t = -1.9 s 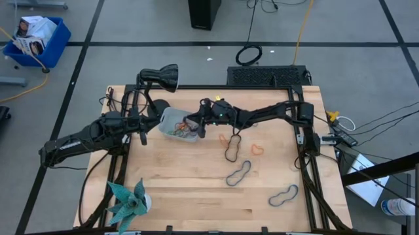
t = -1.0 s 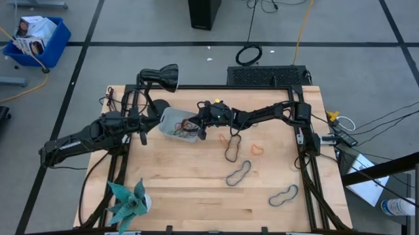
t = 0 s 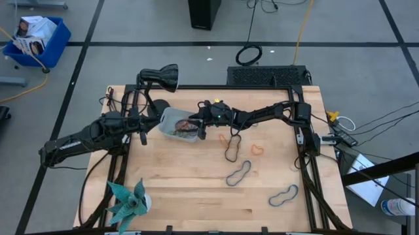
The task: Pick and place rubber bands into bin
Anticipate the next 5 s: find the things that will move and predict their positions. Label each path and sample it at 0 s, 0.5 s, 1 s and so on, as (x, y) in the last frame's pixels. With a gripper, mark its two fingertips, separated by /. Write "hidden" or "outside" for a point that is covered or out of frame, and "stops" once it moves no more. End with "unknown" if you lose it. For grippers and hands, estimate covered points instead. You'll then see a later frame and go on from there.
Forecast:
robot's right gripper: (188, 120)/(189, 117) (187, 118)/(188, 114) (200, 121)/(201, 116) (238, 114)/(240, 109) (253, 113)/(255, 109) (253, 119)/(255, 116) (252, 121)/(254, 118) (251, 122)/(253, 119) (253, 123)/(253, 121) (250, 125)/(250, 125) (248, 130)/(248, 130)

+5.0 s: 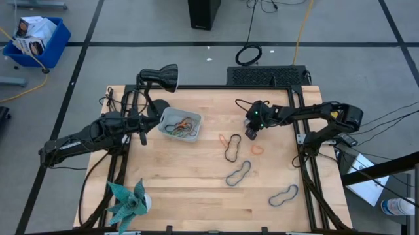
small light blue rubber band: (248, 123) (247, 124) (246, 125) (245, 125) (244, 125) (244, 124) (244, 124) (244, 124) (244, 124) (244, 124) (243, 114)
robot's right gripper: (248, 130)/(248, 130) (245, 130)/(245, 130) (242, 129)/(243, 129) (242, 129)/(242, 128) (240, 128)/(242, 126) (241, 128)/(242, 125) (241, 125)/(242, 122) (241, 126)/(243, 122) (245, 129)/(246, 125) (243, 128)/(243, 128) (241, 123)/(241, 123)

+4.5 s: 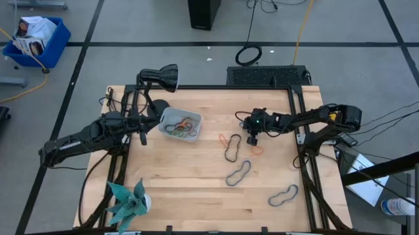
small light blue rubber band: (244, 124) (243, 114) (242, 104) (237, 98) (215, 108) (194, 117) (189, 121) (190, 122) (189, 122) stops
robot's right gripper: (243, 128)/(243, 128) (241, 123)/(241, 123) (241, 103)/(241, 103) (238, 98)/(238, 98) (209, 101)/(209, 101) (193, 116)/(193, 116) (193, 122)/(193, 122) (193, 123)/(193, 123) (192, 123)/(192, 123) stops

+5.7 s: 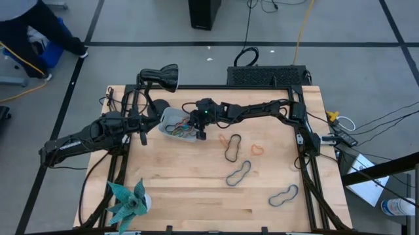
long black rubber band: (233, 148) (233, 148) (233, 148) (233, 148) (233, 148) (233, 148) (234, 148) (234, 144) (235, 121) (228, 128) (221, 134)
robot's left gripper: (160, 120)/(161, 122) (160, 120)/(161, 122) (160, 120)/(161, 122) (160, 120)/(161, 122) (160, 120)/(161, 122) (160, 119)/(160, 122) (160, 119)/(160, 121) (160, 118)/(160, 120) (160, 118)/(160, 120) (161, 119)/(161, 121) (177, 131)/(177, 134)
robot's right gripper: (188, 124)/(188, 122) (193, 123)/(193, 118) (227, 121)/(226, 115) (234, 127)/(234, 122) (236, 134)/(236, 130) (236, 135)/(237, 131) (237, 135)/(237, 135) (235, 130)/(235, 130) (239, 110)/(239, 110) (239, 111)/(239, 111) (224, 123)/(224, 123)

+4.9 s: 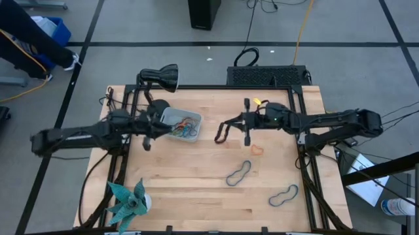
long black rubber band: (222, 133) (219, 139) (223, 142) (226, 140) (226, 142) (223, 143) (220, 144) (217, 144) (214, 143) (196, 132) (184, 125)
robot's left gripper: (172, 128)/(171, 130) (196, 141)/(195, 146) (215, 139)/(214, 148) (218, 139)/(216, 148) (218, 138)/(216, 146) (218, 138)/(216, 145) (217, 142)/(217, 142) (217, 142)/(217, 142) (216, 142)/(216, 142) (194, 127)/(194, 127) (183, 119)/(183, 120)
robot's right gripper: (226, 121)/(226, 121) (220, 128)/(220, 128) (220, 131)/(220, 131) (220, 131)/(220, 131) (220, 131)/(220, 131) (216, 132)/(216, 132) (216, 132)/(216, 132) (216, 133)/(216, 130) (227, 130)/(228, 122) (232, 131)/(233, 124) (232, 131)/(232, 123)

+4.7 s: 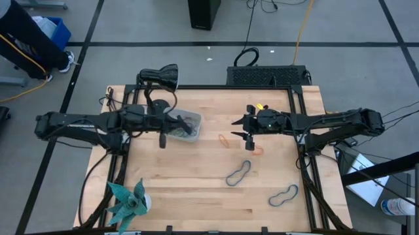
robot's left gripper: (185, 123)/(185, 123) (185, 120)/(185, 120) (186, 126)/(186, 126) (188, 125)/(188, 126) (188, 125)/(188, 126) (186, 123)/(190, 128) (185, 119)/(189, 126) (184, 114)/(188, 120) stops
robot's right gripper: (232, 131)/(232, 123) (232, 131)/(232, 123) (232, 131)/(232, 123) (232, 131)/(232, 123) (232, 131)/(232, 123) (232, 131)/(232, 123) (232, 131)/(232, 124) (229, 128)/(231, 121) (222, 134)/(224, 129) (222, 137)/(224, 132) (222, 140)/(223, 137)

